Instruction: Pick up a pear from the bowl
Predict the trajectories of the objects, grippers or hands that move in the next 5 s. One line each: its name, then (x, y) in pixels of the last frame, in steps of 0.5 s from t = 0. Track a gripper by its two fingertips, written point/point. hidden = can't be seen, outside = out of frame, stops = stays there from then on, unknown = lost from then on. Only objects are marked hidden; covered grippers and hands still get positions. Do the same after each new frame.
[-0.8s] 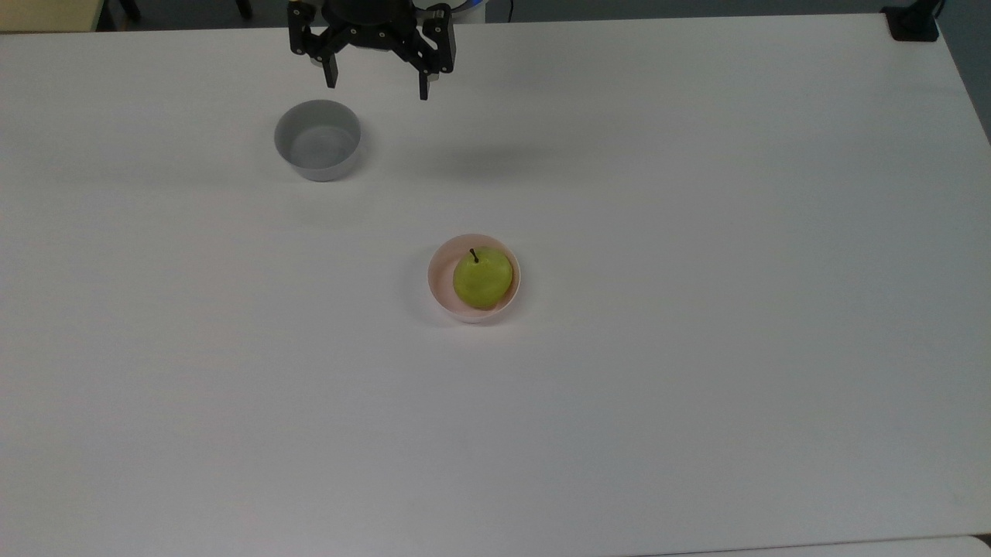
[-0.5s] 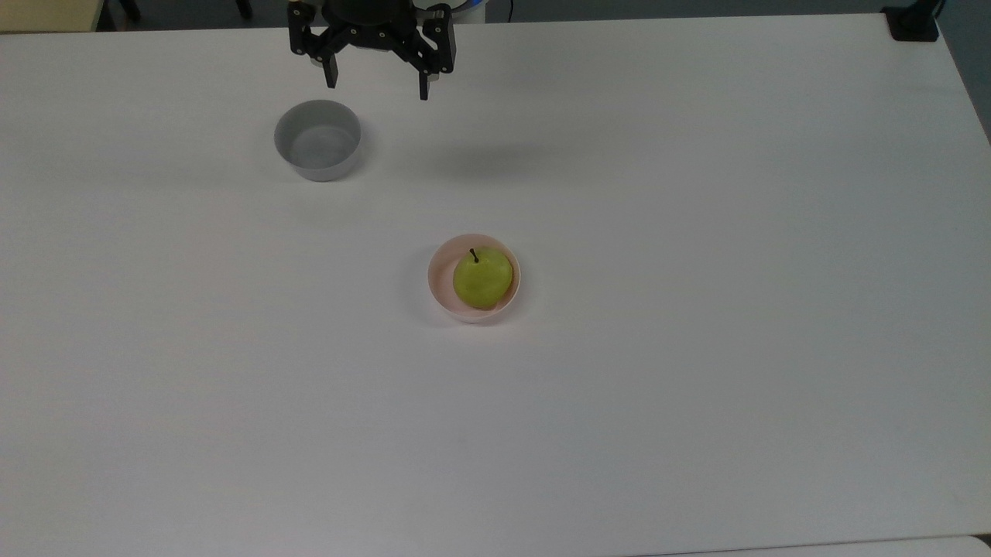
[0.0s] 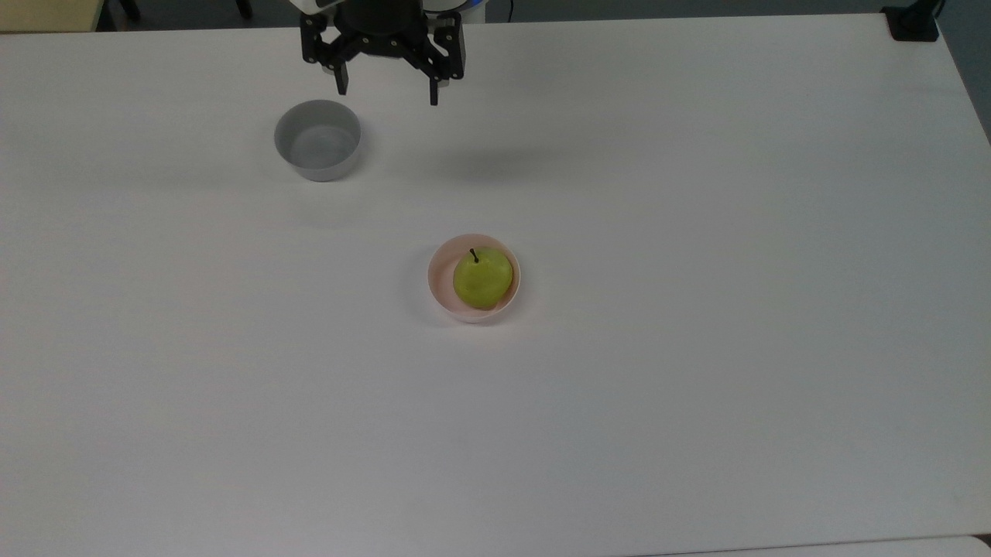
green pear: (483, 277) (483, 277) (483, 277) (483, 277) (483, 277) (480, 281) (478, 281) (477, 267) (449, 248) (365, 244) (299, 274)
gripper: (347, 88)/(429, 98) (390, 149)/(469, 149) (421, 220)/(494, 217) (437, 259)/(506, 252) (439, 269)/(507, 262) (451, 278)/(509, 271) (454, 278)/(506, 273) (451, 266)/(505, 261) (431, 233)/(489, 229) (334, 234)/(392, 233) (261, 265)/(317, 266)

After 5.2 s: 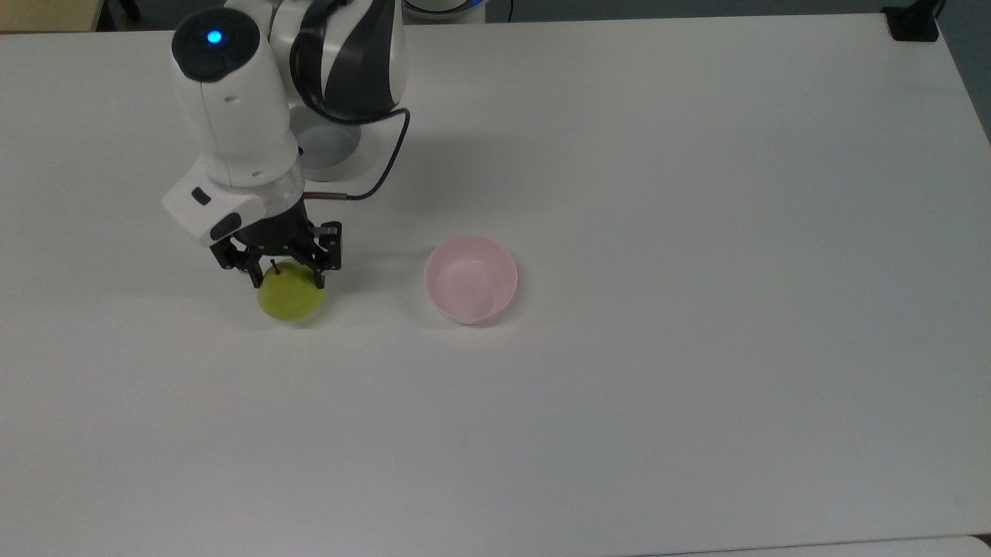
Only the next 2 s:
gripper: (262, 281)/(317, 282) (257, 290)/(312, 292) (244, 288)/(316, 291) (240, 234)/(318, 239) (306, 118)/(391, 122)

